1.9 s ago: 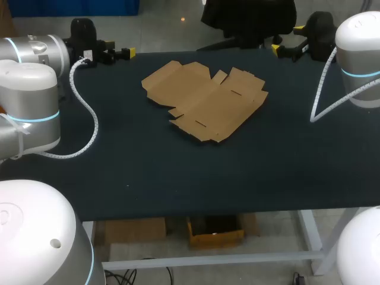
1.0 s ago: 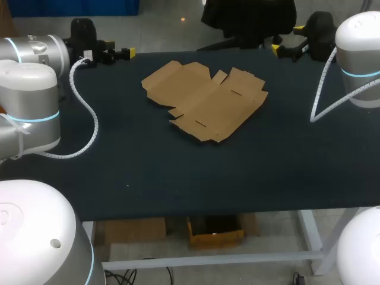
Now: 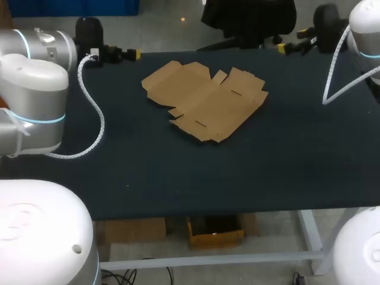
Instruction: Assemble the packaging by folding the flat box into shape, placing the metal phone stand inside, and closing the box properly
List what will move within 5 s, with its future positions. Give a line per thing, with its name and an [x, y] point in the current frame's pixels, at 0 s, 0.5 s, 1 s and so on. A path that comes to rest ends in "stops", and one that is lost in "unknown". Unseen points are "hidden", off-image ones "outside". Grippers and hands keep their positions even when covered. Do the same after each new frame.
robot's left gripper: [124, 51] [128, 57] [132, 64] [132, 69] [132, 69] [141, 93] [156, 112] [165, 118] [172, 124] [179, 128] [183, 128]
robot's right gripper: [293, 40] [296, 46] [299, 53] [302, 56] [302, 56] [303, 78] [308, 89] [310, 95] stops

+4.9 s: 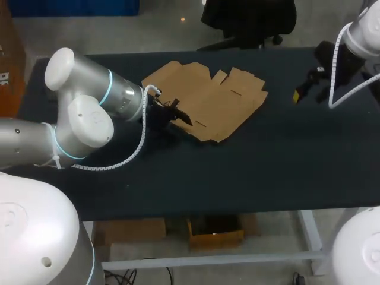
flat brown cardboard box: [205, 101] [204, 105] [203, 108] [202, 111] [201, 113] [201, 114] [202, 114] [202, 115] [197, 120] [197, 123] [197, 123]
robot's left gripper: [183, 129] [183, 128] [176, 128] [163, 129] [154, 127] [156, 128] [165, 133] [162, 135] [149, 133] [146, 131] [144, 130]
robot's right gripper: [310, 98] [310, 97] [311, 98] [309, 97] [307, 95] [305, 93] [305, 91] [307, 92] [305, 95] [306, 97] [304, 98]

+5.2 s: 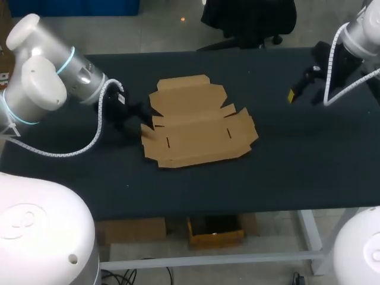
flat brown cardboard box: [197, 123] [197, 123] [199, 130] [204, 138] [202, 141] stops
robot's left gripper: [143, 130] [145, 134] [146, 137] [149, 143] [148, 147] [140, 137] [128, 122] [125, 114] [127, 114] [123, 117] [124, 120]
robot's right gripper: [305, 99] [308, 103] [308, 105] [309, 106] [310, 107] [311, 105] [310, 104] [306, 104] [304, 105] [295, 105] [284, 107]

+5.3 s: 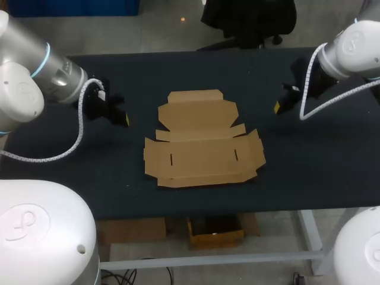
robot's left gripper: [124, 121] [124, 120] [123, 120] [128, 123] [136, 127] [139, 129] [143, 129] [147, 133] [149, 133] [151, 135] [152, 135]
robot's right gripper: [280, 110] [280, 110] [279, 110] [274, 115] [267, 118] [260, 122] [256, 124] [254, 127] [251, 130] [249, 132] [247, 133]

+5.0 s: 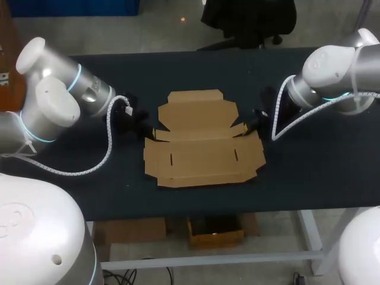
robot's left gripper: [152, 135] [153, 135] [155, 135] [156, 134] [158, 133] [161, 132] [163, 132] [165, 133] [168, 133] [170, 134] [173, 135]
robot's right gripper: [247, 133] [246, 132] [244, 131] [243, 130] [242, 129] [240, 127] [237, 127] [236, 127] [235, 128] [233, 128] [232, 130]

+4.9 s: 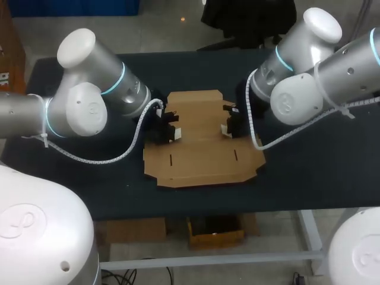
robot's left gripper: [172, 135] [175, 135] [174, 136] [170, 132] [162, 131] [149, 127] [140, 121] [129, 131] [127, 151] [127, 167] [128, 177]
robot's right gripper: [232, 129] [231, 132] [230, 133] [235, 128] [245, 128] [261, 121] [269, 117] [281, 123] [286, 142] [289, 158] [290, 169]

